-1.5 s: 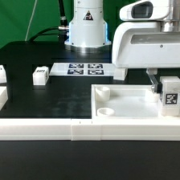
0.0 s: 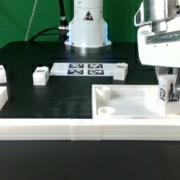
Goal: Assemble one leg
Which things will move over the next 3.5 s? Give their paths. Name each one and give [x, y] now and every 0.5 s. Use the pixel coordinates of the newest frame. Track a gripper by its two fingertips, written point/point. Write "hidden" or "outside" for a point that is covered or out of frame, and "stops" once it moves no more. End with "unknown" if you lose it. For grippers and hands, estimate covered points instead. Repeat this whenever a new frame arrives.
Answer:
white table leg with tags: [170, 96] [170, 96] [170, 96] [170, 96] [169, 96] [168, 96] [167, 96] [155, 96]
white square tabletop: [136, 105] [136, 105] [136, 105] [136, 105] [135, 105] [134, 105] [134, 105] [126, 103]
gripper: [167, 91]/[176, 93] [162, 90]/outside [157, 90]/outside [159, 90]/outside [153, 91]/outside [163, 91]/[178, 90] [160, 90]/[178, 91] [147, 89]/[164, 92]

